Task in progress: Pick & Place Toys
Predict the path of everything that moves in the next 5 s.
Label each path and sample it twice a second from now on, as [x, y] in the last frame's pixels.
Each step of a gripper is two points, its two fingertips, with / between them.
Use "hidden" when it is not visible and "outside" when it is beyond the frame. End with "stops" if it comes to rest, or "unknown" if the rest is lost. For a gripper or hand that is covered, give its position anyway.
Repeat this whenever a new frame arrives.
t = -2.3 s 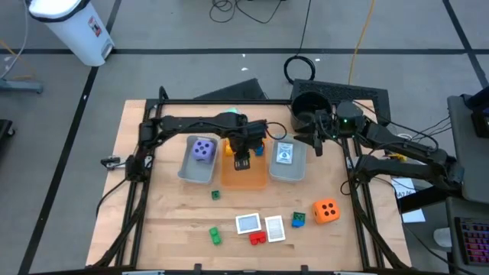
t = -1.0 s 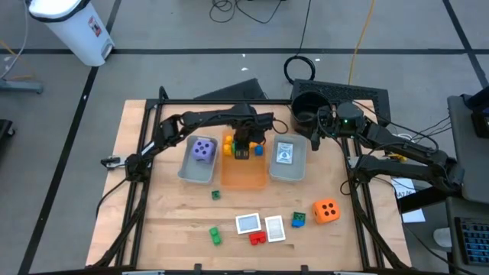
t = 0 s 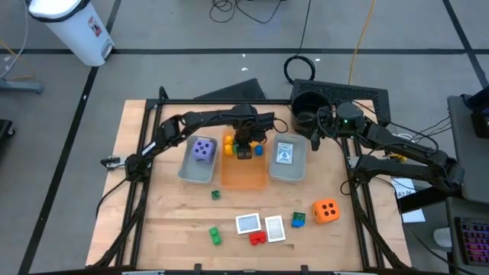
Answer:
robot's left gripper: [239, 144]/[240, 152] [263, 126]/[267, 134] [266, 91]/[269, 98] [267, 111]/[268, 114] [230, 107]/[232, 110] [226, 94]/[229, 98] [232, 101]/[235, 112] [234, 112]/[235, 121] [233, 112]/[234, 120] [235, 111]/[236, 122] [234, 118]/[235, 128]
robot's right gripper: [295, 129]/[297, 124] [295, 127]/[298, 122] [296, 124]/[299, 119] [297, 121]/[300, 117] [292, 113]/[295, 109] [282, 109]/[285, 106] [282, 110]/[285, 107] [282, 111]/[285, 108] stops

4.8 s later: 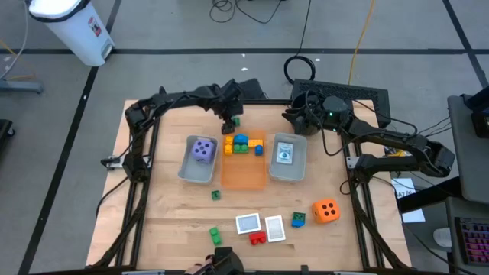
dark green rectangular brick: [233, 121] [233, 121] [235, 120] [235, 120] [235, 120] [235, 120] [244, 103] [245, 100] [247, 128] [244, 147] [238, 155]
robot's left gripper: [234, 116]/[235, 127] [232, 120]/[232, 131] [238, 110]/[238, 121] [236, 112]/[236, 122] [233, 116]/[233, 126] [232, 119]/[232, 124] [240, 105]/[241, 111] [243, 96]/[244, 102] [237, 126]/[240, 132] [241, 154]/[244, 161] [230, 159]/[234, 163]
robot's right gripper: [282, 114]/[285, 111] [282, 114]/[285, 111] [282, 115]/[285, 112] [282, 115]/[285, 112] [282, 116]/[285, 113] [282, 116]/[285, 113] [282, 117]/[285, 114] [281, 122]/[283, 119] [280, 127]/[282, 124] stops

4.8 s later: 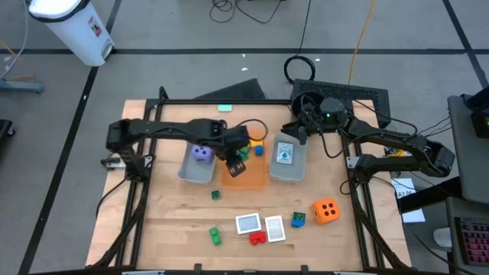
robot's left gripper: [235, 158]/[239, 163] [233, 163]/[239, 164] [234, 158]/[239, 161] [234, 150]/[236, 155] [238, 151]/[238, 157] [237, 153]/[237, 159] [238, 152]/[238, 158] [237, 154]/[237, 160] [237, 151]/[238, 160] [237, 150]/[238, 161] [239, 147]/[240, 156]

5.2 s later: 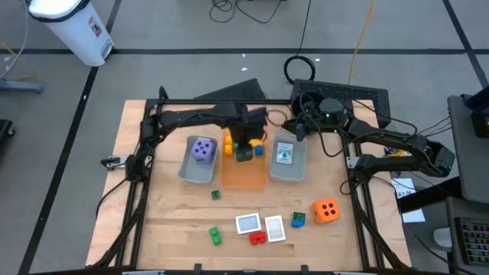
robot's left gripper: [245, 143]/[246, 151] [266, 112]/[268, 117] [250, 132]/[252, 135] [233, 174]/[234, 178] [225, 192]/[225, 198] [225, 193]/[225, 198] [226, 191]/[226, 196] [226, 190]/[226, 195] [228, 186]/[228, 191] stops
robot's right gripper: [281, 125]/[284, 122] [281, 126]/[284, 124] [277, 143]/[278, 139] [274, 168]/[273, 164] [292, 207]/[293, 202] [325, 212]/[329, 209] [331, 209]/[338, 206] [330, 204]/[342, 198] [326, 204]/[338, 198] [319, 208]/[336, 200] [313, 214]/[328, 207]

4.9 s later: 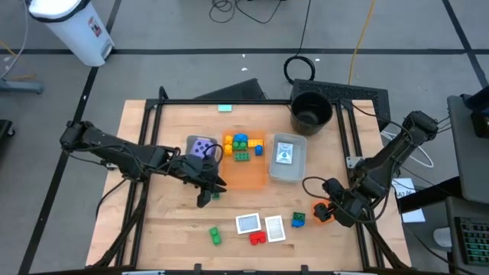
robot's right gripper: [313, 215]/[329, 207] [312, 213]/[327, 206] [309, 206]/[322, 198] [312, 204]/[326, 195] [313, 212]/[327, 199] [317, 213]/[331, 200] [315, 215]/[329, 202] [313, 216]/[327, 203] [311, 217]/[325, 205] [312, 219]/[325, 206] [311, 221]/[323, 210]

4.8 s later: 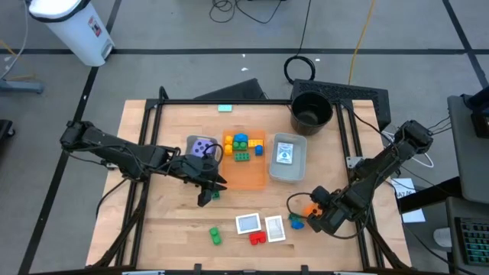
large orange die: [315, 213] [313, 215] [291, 176] [289, 154] [287, 131] [290, 122] [291, 118] [286, 116] [282, 116] [280, 115] [278, 114]
robot's left gripper: [228, 183]/[228, 189] [228, 182]/[228, 188] [241, 164]/[241, 170] [247, 129]/[246, 136] [265, 106]/[265, 125] [273, 101]/[274, 122] [274, 103]/[274, 128] [267, 96]/[271, 126] [268, 101]/[270, 130] [270, 105]/[270, 134] [270, 109]/[271, 138]
robot's right gripper: [310, 221]/[323, 208] [311, 219]/[322, 209] [294, 179]/[300, 174] [286, 149]/[283, 144] [297, 128]/[286, 126] [307, 120]/[291, 120] [302, 114]/[288, 117] [296, 114]/[284, 118] [290, 115]/[279, 120] [290, 109]/[279, 115] [288, 108]/[278, 114]

